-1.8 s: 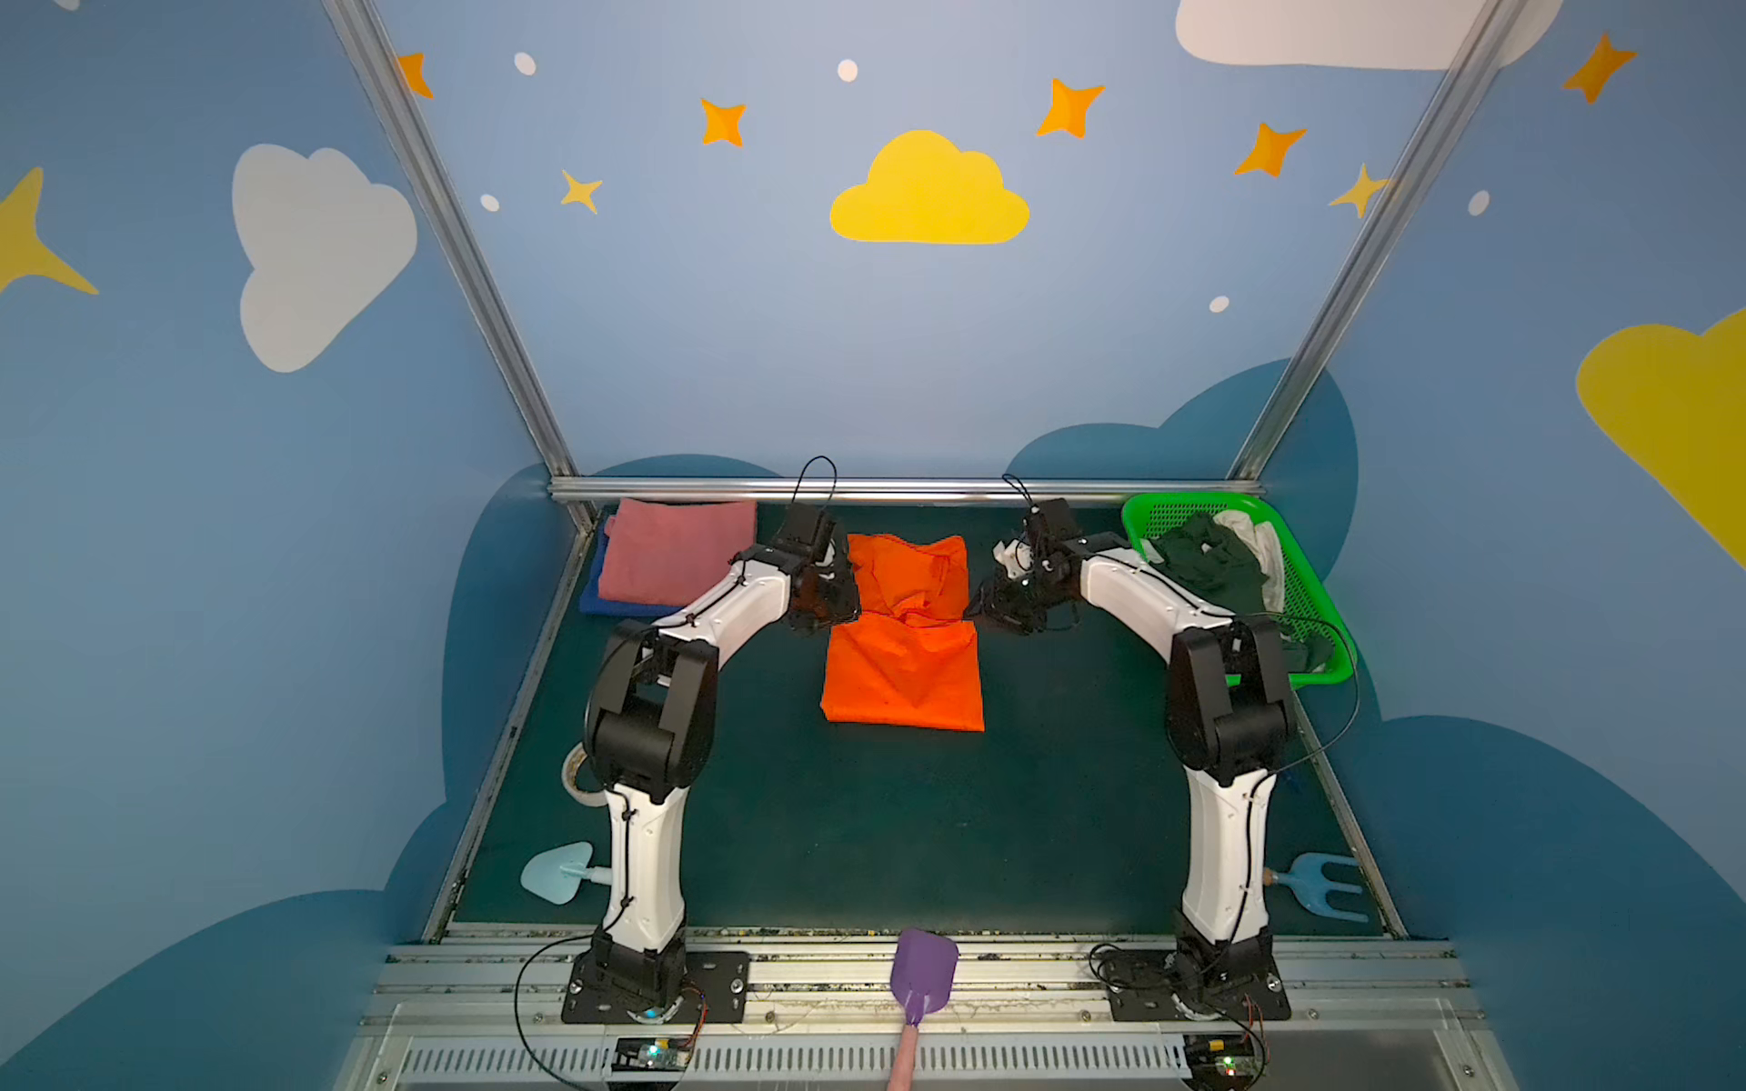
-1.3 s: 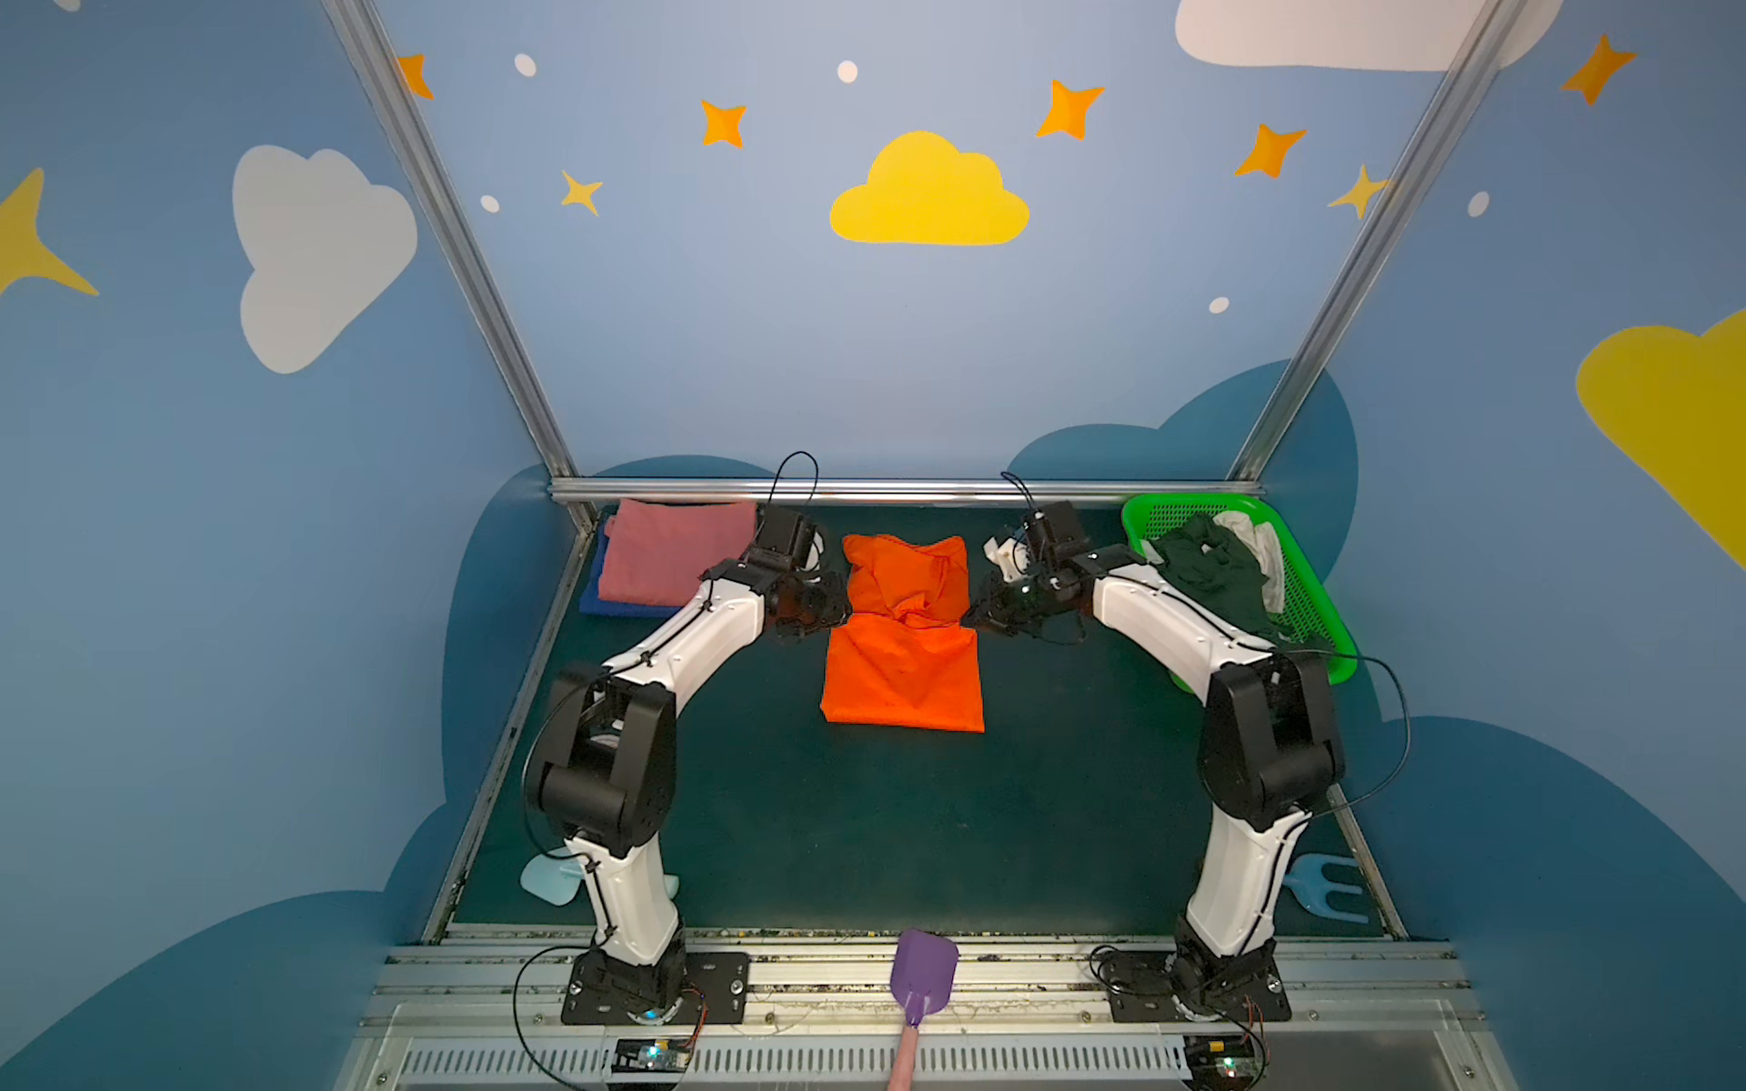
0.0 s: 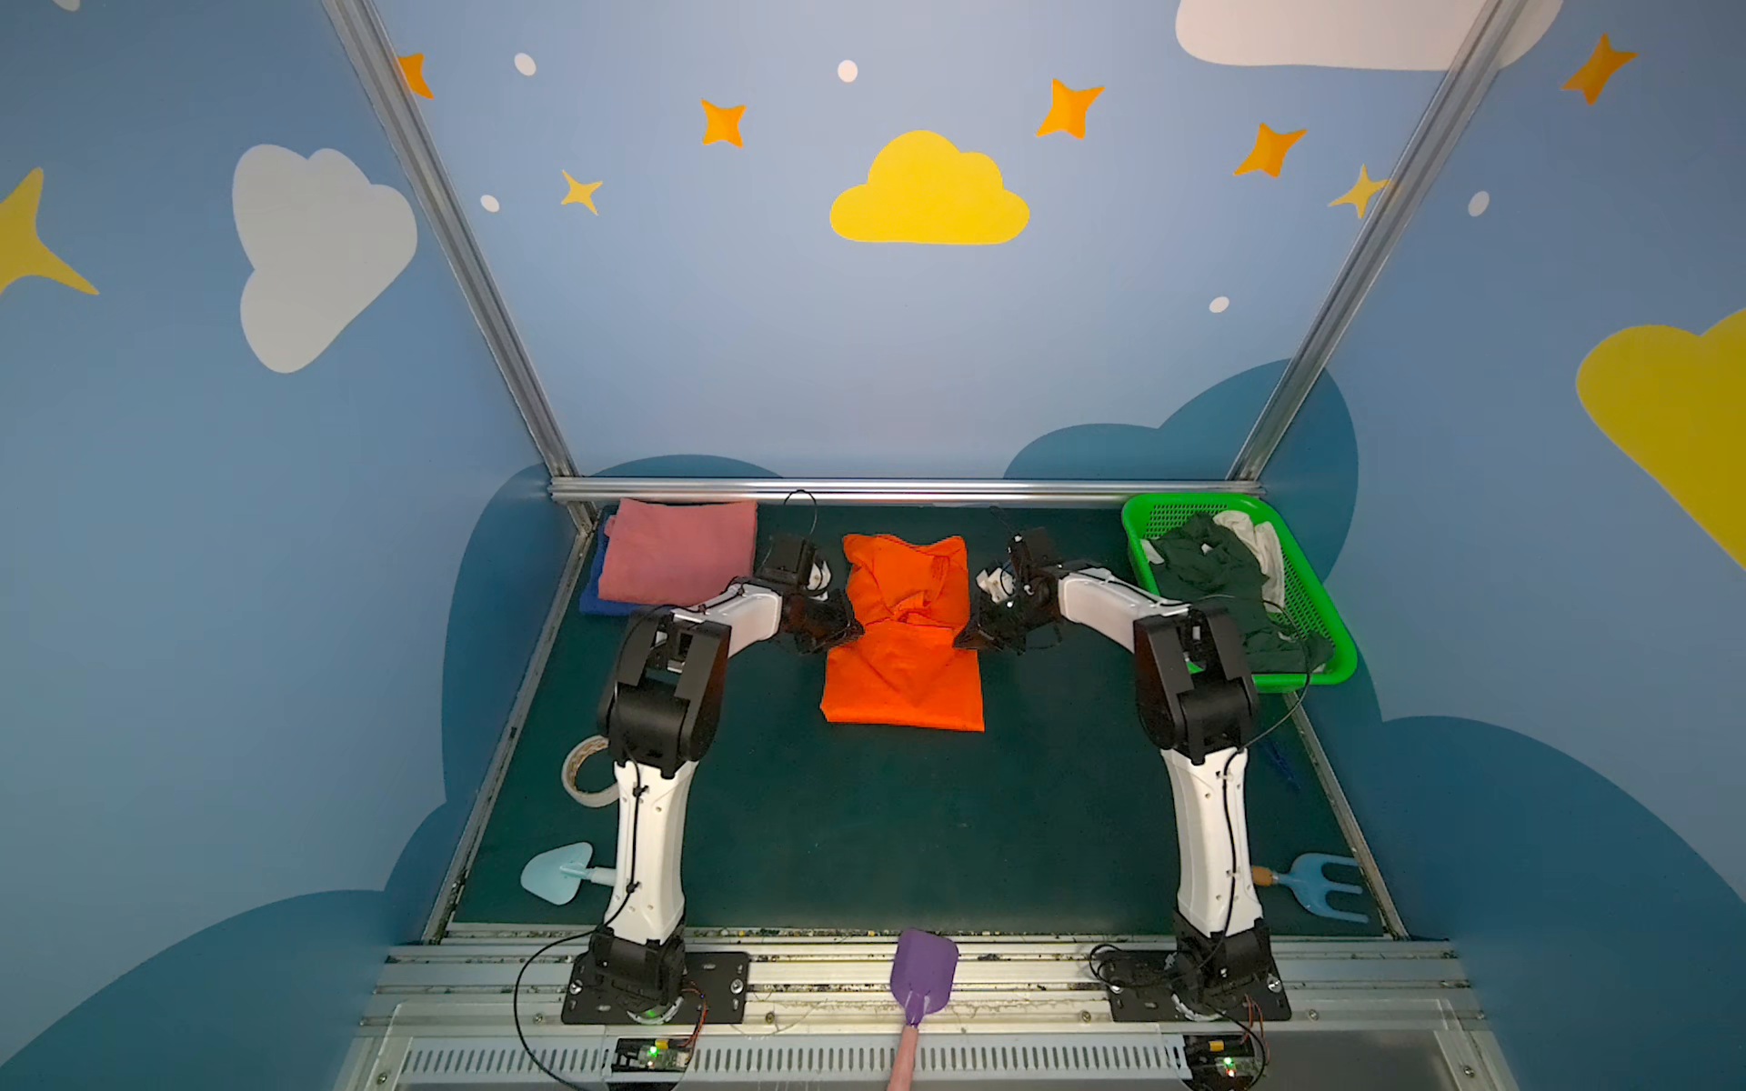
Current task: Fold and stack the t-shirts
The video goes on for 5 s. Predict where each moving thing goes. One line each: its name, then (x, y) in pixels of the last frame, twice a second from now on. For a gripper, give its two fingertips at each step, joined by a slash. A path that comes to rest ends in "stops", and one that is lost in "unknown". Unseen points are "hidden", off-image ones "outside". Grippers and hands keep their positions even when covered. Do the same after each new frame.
orange t-shirt: (903, 636) (903, 636) (903, 636) (903, 636) (903, 636) (904, 636) (906, 637) (911, 646) (920, 676) (922, 715) (928, 700)
robot's left gripper: (860, 632)/(865, 630) (840, 599)/(851, 596) (800, 697)/(833, 686) (818, 724)/(846, 712) (834, 722)/(846, 717) (841, 723)/(843, 722) (842, 725)/(842, 725) (842, 728)/(843, 728) (844, 762)/(845, 762) (840, 799)/(840, 799) (858, 753)/(858, 753)
robot's right gripper: (956, 641)/(957, 641) (980, 625)/(982, 626) (998, 694)/(1023, 705) (972, 716)/(1000, 727) (956, 710)/(981, 720) (957, 711)/(983, 721) (973, 720)/(985, 724) (984, 735)/(984, 735) (990, 775)/(990, 775) (1003, 807)/(1003, 808) (1014, 775)/(1014, 775)

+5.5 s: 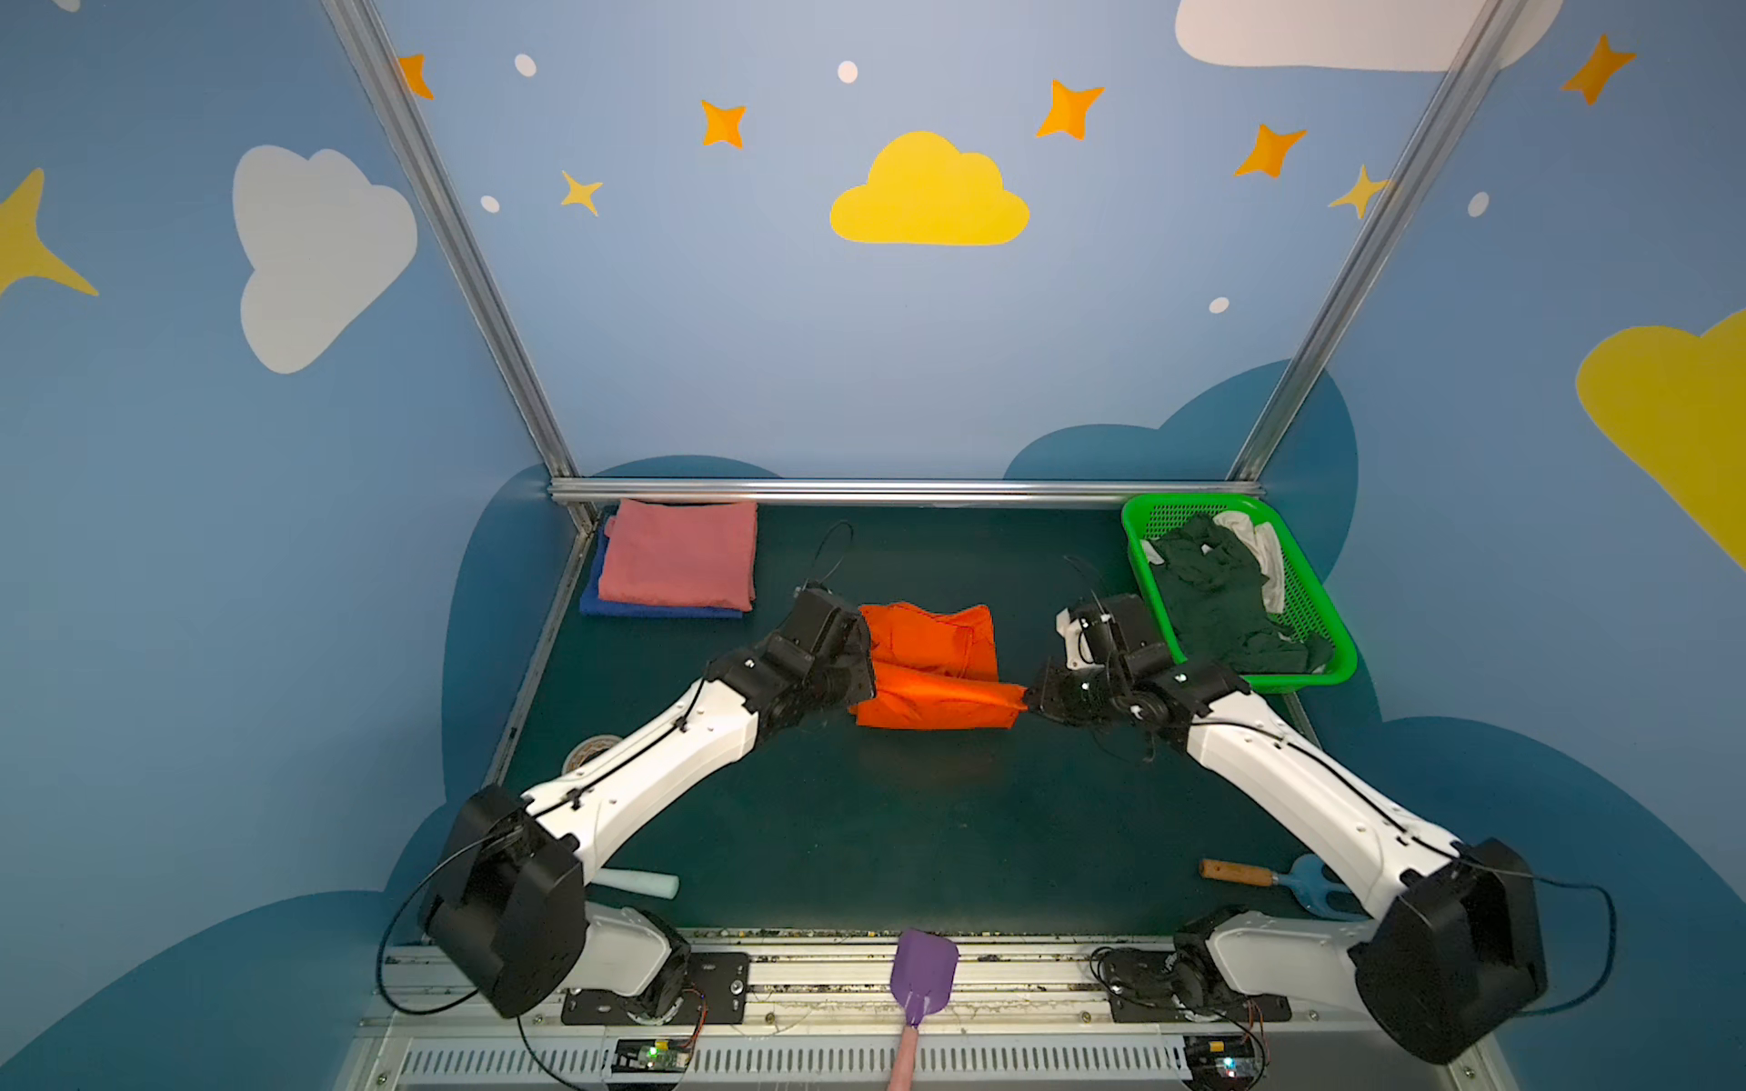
orange t-shirt: (930, 668) (925, 644) (920, 631) (922, 625) (922, 626) (919, 624) (917, 621) (917, 622) (918, 624) (924, 635) (930, 651)
robot's left gripper: (862, 672)/(863, 672) (864, 603)/(864, 603) (866, 575)/(870, 574) (855, 558)/(886, 549) (886, 545)/(889, 544) (893, 582)/(894, 581) (888, 571)/(889, 570) (886, 547)/(889, 544) (887, 565)/(890, 564) (884, 578)/(886, 577) (873, 588)/(874, 587)
robot's right gripper: (1028, 690)/(1028, 690) (1007, 622)/(1007, 622) (990, 593)/(990, 593) (987, 570)/(1008, 582) (977, 574)/(977, 574) (954, 587)/(954, 587) (961, 588)/(961, 588) (962, 566)/(962, 567) (891, 620)/(892, 621) (898, 645)/(900, 646) (904, 678)/(907, 680)

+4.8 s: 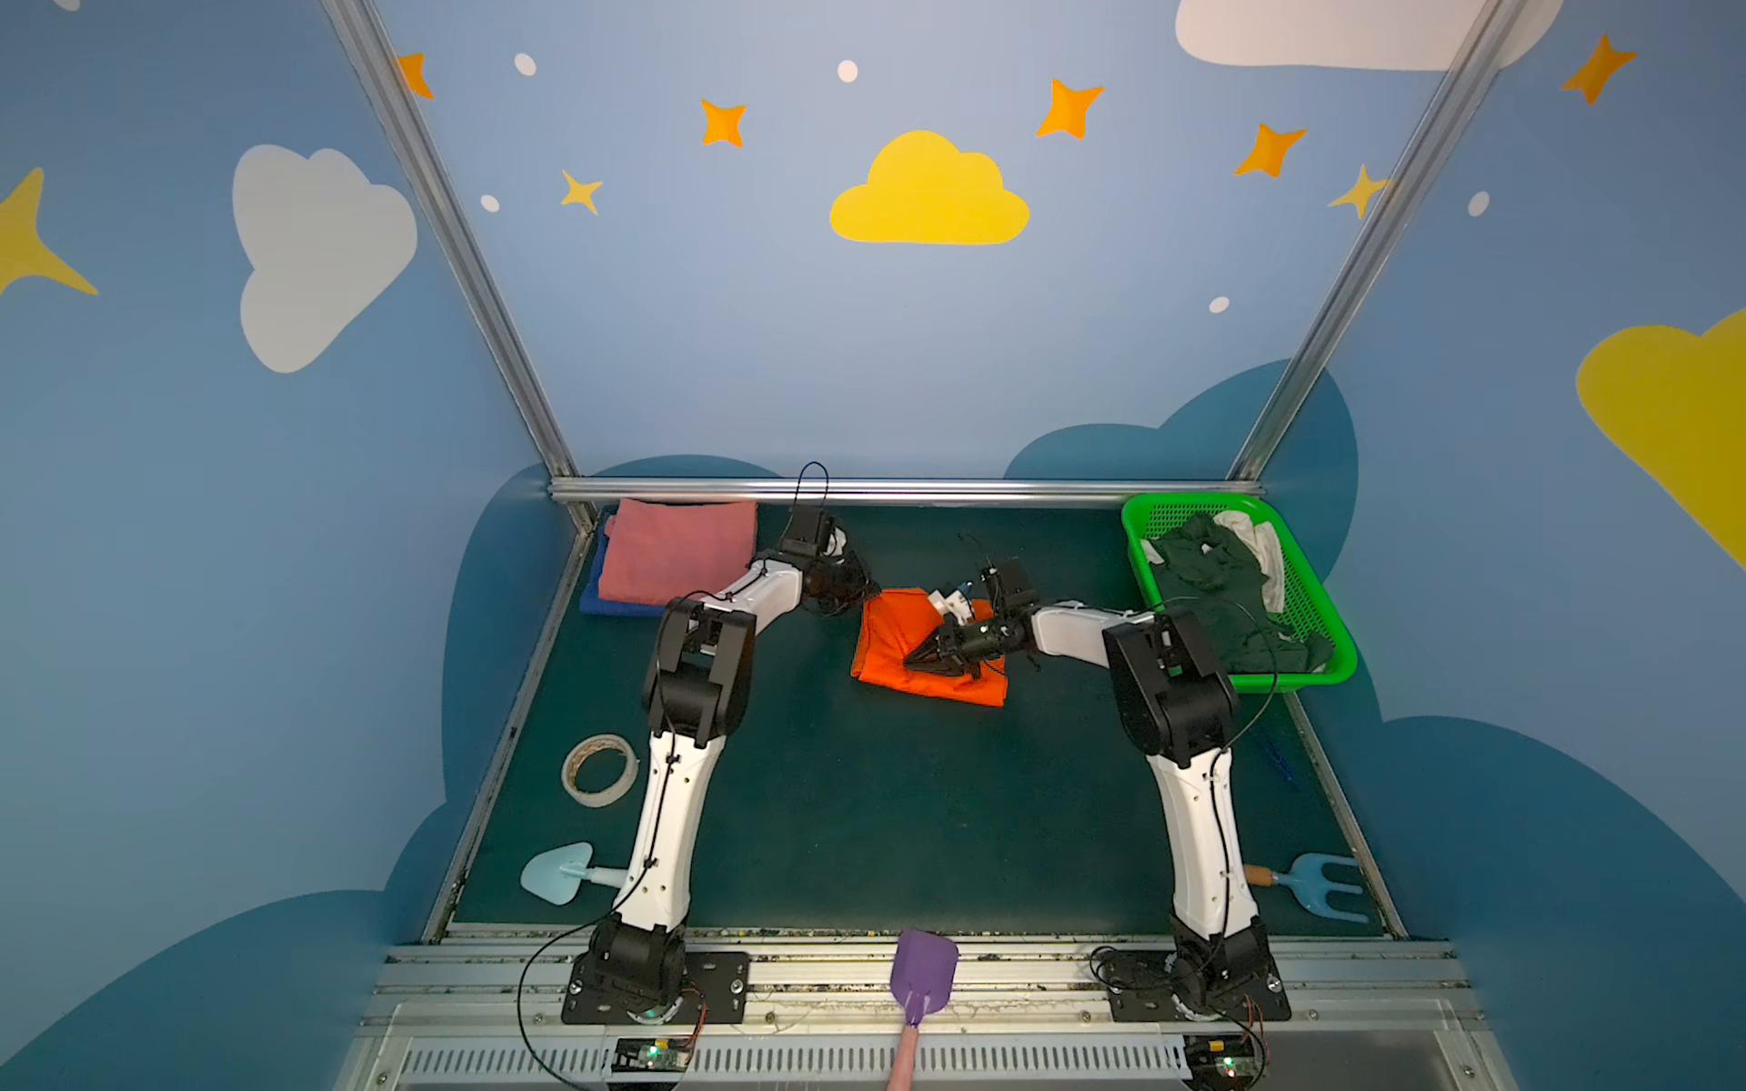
robot's left gripper: (878, 588)/(879, 587) (877, 573)/(880, 572) (896, 623)/(899, 622) (900, 654)/(902, 653) (892, 647)/(895, 646) (854, 591)/(866, 588) (815, 651)/(857, 638) (828, 667)/(871, 651) (859, 653)/(891, 638) (878, 652)/(892, 646) (879, 655)/(880, 654)
robot's right gripper: (905, 664)/(907, 667) (905, 680)/(907, 683) (930, 621)/(934, 625) (957, 639)/(960, 643) (963, 624)/(968, 630) (996, 584)/(1010, 598) (1000, 631)/(1024, 651) (992, 662)/(1023, 683) (966, 659)/(989, 674) stops

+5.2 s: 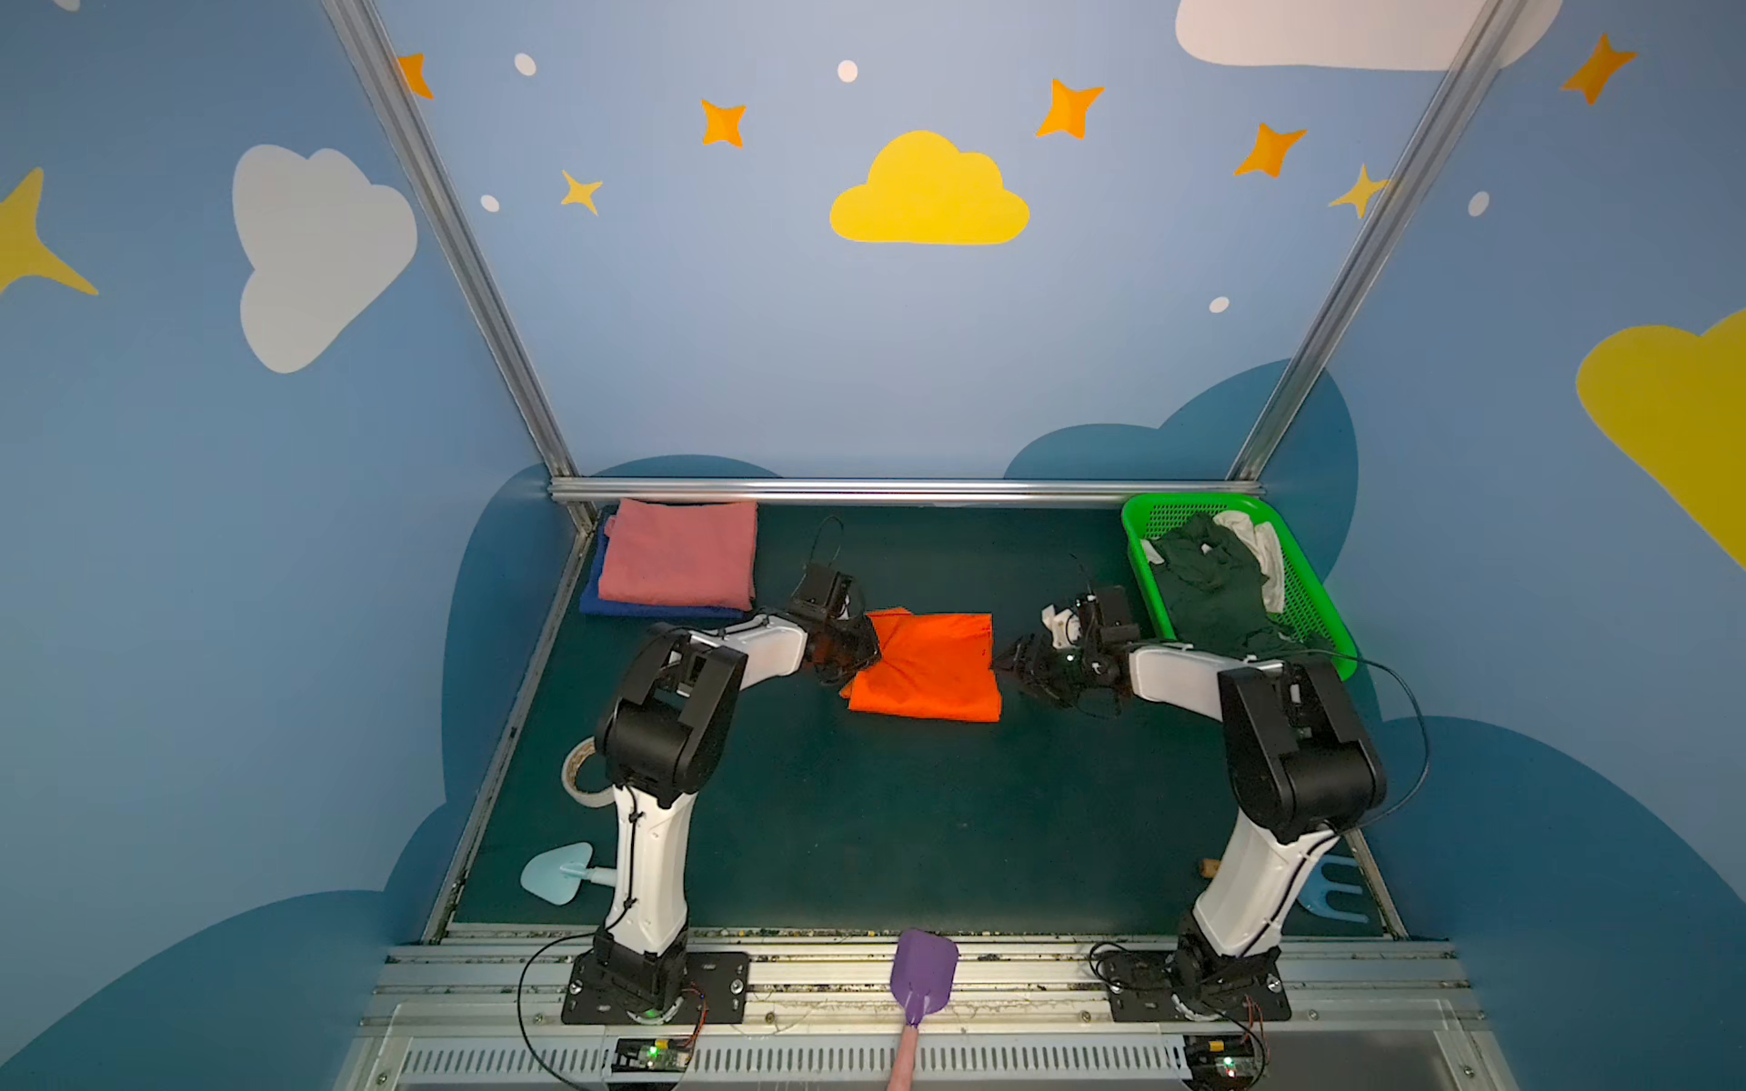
orange t-shirt: (925, 666) (897, 649) (856, 617) (825, 588) (791, 567) (756, 554) (728, 533) (699, 542) (684, 546) stops
robot's left gripper: (876, 656)/(877, 655) (855, 610)/(857, 610) (816, 578)/(818, 578) (795, 544)/(796, 545) (759, 503)/(761, 504) (735, 493)/(737, 494) (699, 469)/(701, 469) (659, 503)/(661, 503) (631, 515)/(643, 515) (581, 517)/(636, 512) (609, 505)/(671, 497)
robot's right gripper: (994, 665)/(1019, 683) (1015, 651)/(1041, 669) stops

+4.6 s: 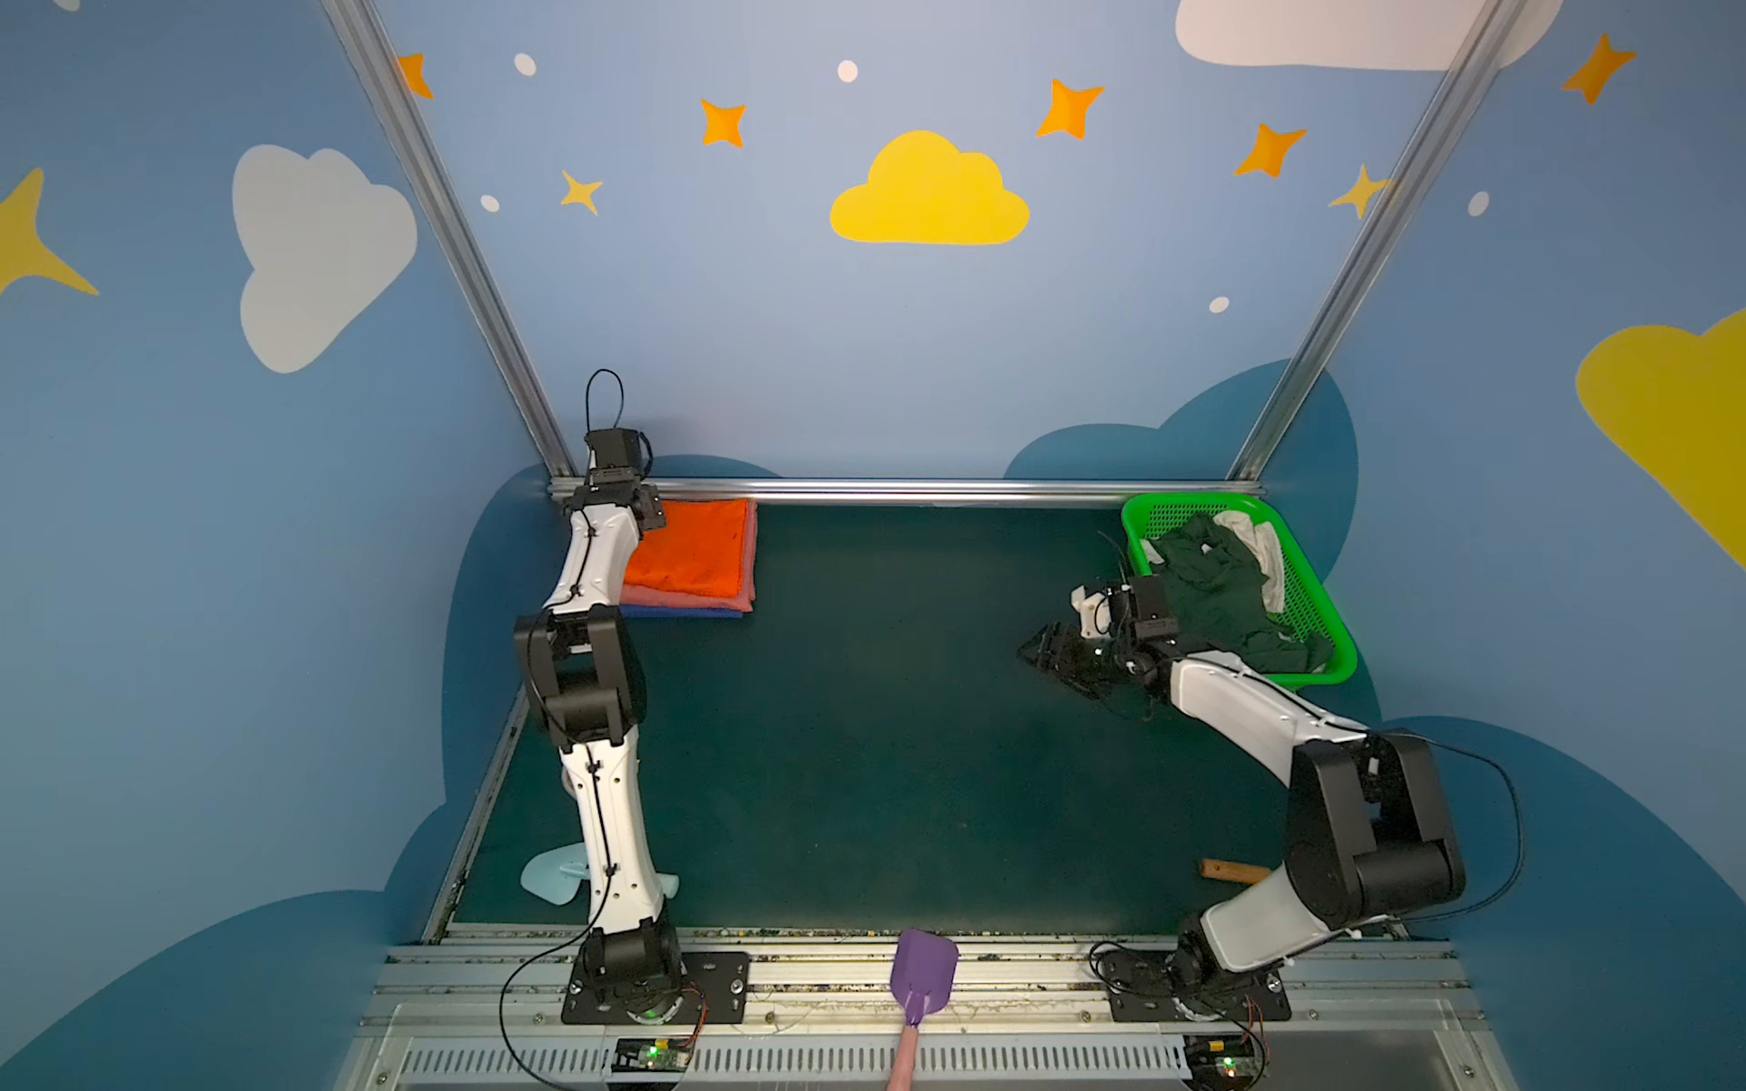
robot's left gripper: (581, 517)/(637, 511) (615, 508)/(676, 501) (632, 562)/(689, 557) (626, 514)/(688, 506) (637, 497)/(706, 480) (626, 573)/(696, 552) (651, 659)/(718, 650) (676, 666)/(740, 667) stops
robot's right gripper: (1019, 651)/(1048, 668) (1017, 652)/(1047, 668) (1018, 651)/(1048, 667) (1018, 649)/(1050, 665) (1032, 642)/(1068, 659) (1112, 638)/(1172, 660) (1130, 660)/(1201, 660) (1128, 675)/(1193, 678) (1104, 670)/(1163, 671) stops

